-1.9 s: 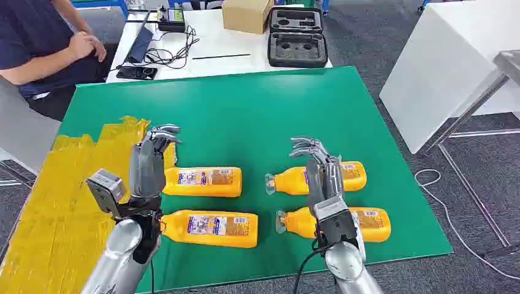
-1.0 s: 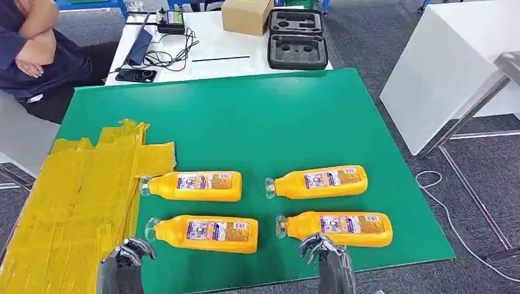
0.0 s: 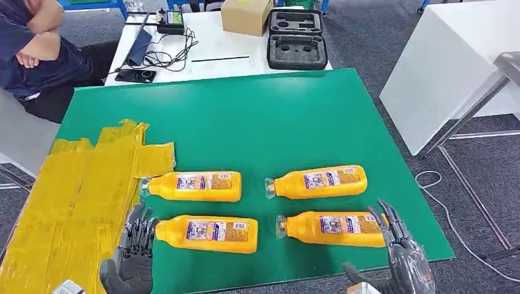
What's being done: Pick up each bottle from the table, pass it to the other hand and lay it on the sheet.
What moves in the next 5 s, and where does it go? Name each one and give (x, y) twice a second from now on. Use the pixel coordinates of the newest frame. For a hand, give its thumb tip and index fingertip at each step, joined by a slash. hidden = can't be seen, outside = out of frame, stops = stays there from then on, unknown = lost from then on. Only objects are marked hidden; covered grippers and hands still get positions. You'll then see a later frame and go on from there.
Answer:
orange detergent bottle: (336, 228) (336, 228) (336, 228) (336, 228) (342, 226) (348, 226) (351, 225) (352, 231) (352, 227) stops
left robot hand: (106, 262)/(142, 203) (114, 250)/(149, 195) (122, 238)/(156, 186) (124, 230)/(156, 183) (127, 228)/(158, 184) (130, 226)/(162, 182) (132, 225)/(166, 182) (132, 225)/(166, 183) (130, 226)/(162, 184) (128, 225)/(161, 184) (124, 223)/(156, 184)
right robot hand: (346, 265)/(370, 207) (348, 261)/(360, 206) (351, 257)/(350, 205) (355, 256)/(349, 213) (359, 254)/(353, 211) (362, 254)/(357, 210) (363, 253)/(360, 210) (362, 253)/(359, 205) (360, 248)/(356, 196) (357, 247)/(353, 196) (366, 248)/(365, 208)

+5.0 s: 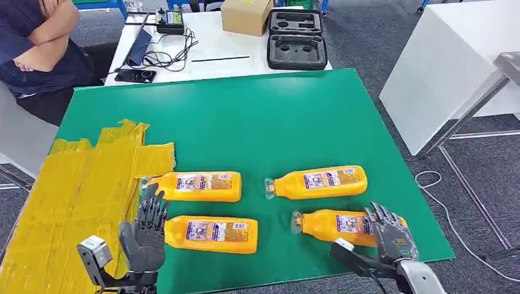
orange detergent bottle: (352, 227) (353, 226) (354, 225) (351, 223) (338, 222) (330, 206) (269, 173) (202, 147) (170, 164) (145, 177) (146, 187)
left robot hand: (124, 223)/(156, 184) (116, 225)/(147, 185) (109, 227)/(140, 187) (107, 227)/(140, 186) (115, 227)/(133, 187) (137, 227)/(130, 187) (168, 220)/(161, 177) (192, 212)/(187, 168) (175, 207)/(166, 169) (161, 203)/(148, 170) (154, 206)/(157, 167)
right robot hand: (366, 248)/(365, 208) (371, 247)/(373, 207) (376, 246)/(380, 206) (373, 245)/(377, 207) (360, 247)/(359, 203) (349, 235)/(353, 184) (294, 207)/(299, 158) (237, 185)/(241, 140) (215, 198)/(213, 155) (198, 210)/(191, 168) (196, 216)/(189, 174)

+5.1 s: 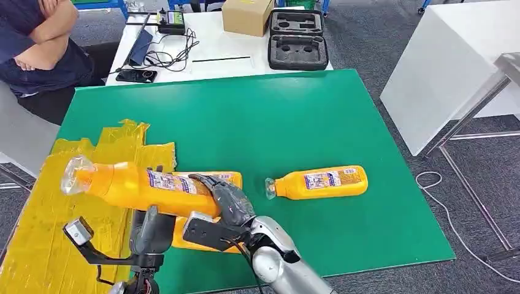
orange detergent bottle: (146, 189) (149, 191) (143, 200) (131, 202) (122, 204) (114, 202) (81, 195) (119, 163) (130, 169) (127, 158) (135, 134)
left robot hand: (153, 207)/(159, 166) (156, 208)/(162, 168) (167, 207)/(162, 170) (169, 204)/(145, 166) (161, 205)/(148, 173) (154, 203)/(138, 177) (129, 192)/(103, 175) (126, 177)/(128, 141) (132, 184)/(141, 149) (127, 174)/(127, 134) (123, 171)/(120, 129)
right robot hand: (196, 218)/(189, 175) (197, 218)/(190, 176) (190, 226)/(185, 183) (180, 231)/(174, 189) (176, 233)/(166, 190) (180, 235)/(171, 189) (195, 234)/(201, 181) (222, 237)/(216, 189) (227, 240)/(218, 193) (227, 238)/(218, 194) (228, 240)/(220, 199)

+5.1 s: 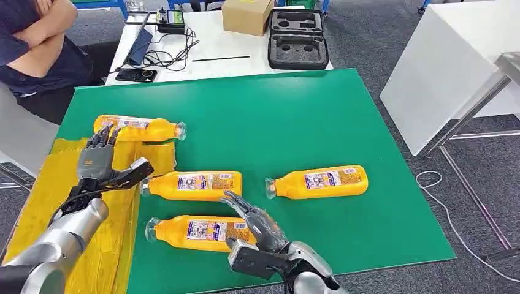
orange detergent bottle: (137, 128) (149, 104) (149, 83) (128, 65) (112, 62) (117, 63) stops
orange detergent bottle: (205, 233) (205, 233) (204, 232) (204, 225) (204, 221) (201, 228) (204, 231) (205, 231) (206, 231) (213, 236) (213, 237)
left robot hand: (123, 171)/(119, 128) (97, 150)/(87, 115) (81, 131)/(67, 102) (86, 127)/(75, 93) (79, 128)/(68, 94) (64, 133)/(51, 101) (45, 140)/(34, 109) (50, 148)/(37, 103) (50, 149)/(37, 104) (43, 154)/(32, 108) (43, 154)/(32, 108)
right robot hand: (228, 240)/(220, 200) (233, 241)/(228, 197) (230, 239)/(226, 194) (215, 235)/(211, 194) (207, 237)/(203, 201) (202, 244)/(192, 213) (205, 249)/(193, 215) (206, 249)/(196, 214) (208, 249)/(198, 214) (219, 253)/(210, 212) (221, 253)/(212, 212)
human hand on the left: (52, 14)/(55, 8) (96, 53)/(104, 58) (128, 76)/(135, 89) (115, 75)/(127, 89) (97, 69)/(111, 77) (64, 41)/(75, 43) (54, 24)/(60, 18) (70, 6)/(64, 0) (68, 4)/(63, 0) (55, 4)/(50, 0) (55, 4)/(50, 0)
human hand on the right: outside (56, 49)/(50, 52) (79, 56)/(80, 62) (82, 58)/(83, 65) (72, 57)/(71, 62) (50, 49)/(41, 49) (43, 67)/(42, 73) (41, 68)/(41, 72) (50, 63)/(45, 66) (31, 64)/(28, 67) (30, 65)/(27, 68)

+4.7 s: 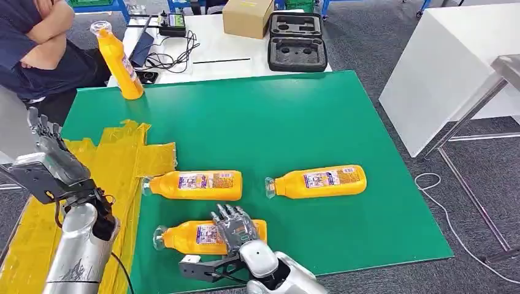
orange detergent bottle: (213, 236) (214, 237) (214, 238) (215, 239) (216, 240) (216, 240) (219, 238) (220, 236) (231, 204) (247, 174) (214, 123)
left robot hand: (43, 154)/(32, 108) (43, 154)/(32, 108) (36, 157)/(25, 113) (29, 160)/(17, 118) (22, 162)/(10, 123) (16, 165)/(6, 128) (10, 167)/(2, 131) (16, 164)/(8, 130) (62, 172)/(53, 149) (114, 193)/(104, 168) (175, 182)/(165, 149)
right robot hand: (220, 253)/(211, 212) (221, 253)/(212, 213) (224, 255)/(216, 214) (227, 257)/(219, 216) (231, 259)/(223, 218) (231, 260)/(223, 218) (233, 258)/(227, 218) (236, 257)/(228, 216) (243, 238)/(249, 195) (251, 213)/(267, 168) (223, 170)/(242, 123)

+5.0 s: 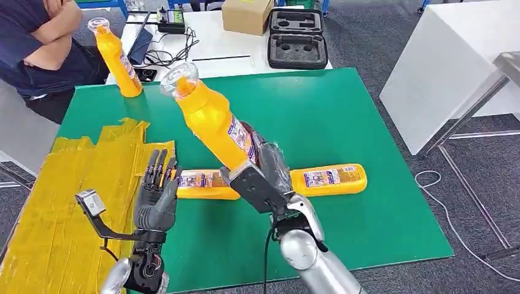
orange detergent bottle: (214, 123) (164, 163) (157, 167) (155, 168) (152, 173) (144, 172) (73, 162) (31, 166) (97, 199) (134, 228) (146, 223)
left robot hand: (175, 182)/(165, 149) (180, 177)/(171, 142) (171, 177)/(161, 147) (170, 175)/(159, 148) (167, 171)/(163, 153) (154, 165)/(149, 149) (97, 154)/(50, 133) (69, 156)/(2, 136) (121, 210)/(107, 168) (153, 242)/(160, 202) (171, 236)/(167, 199)
right robot hand: (223, 170)/(242, 123) (185, 197)/(191, 156) (178, 201)/(184, 161) (176, 201)/(182, 162) (175, 205)/(179, 164) (178, 210)/(184, 166) (199, 197)/(205, 153) (210, 188)/(216, 148) (225, 178)/(234, 138) (228, 178)/(235, 139) (230, 181)/(235, 143)
human hand on the right: (33, 63)/(31, 66) (32, 63)/(30, 66) (32, 63)/(30, 66) (32, 63)/(30, 66) (32, 63)/(30, 66) (32, 63)/(30, 66) (32, 63)/(30, 66) (32, 63)/(30, 66) (32, 63)/(30, 66) (32, 63)/(30, 66) (44, 68)/(41, 71)

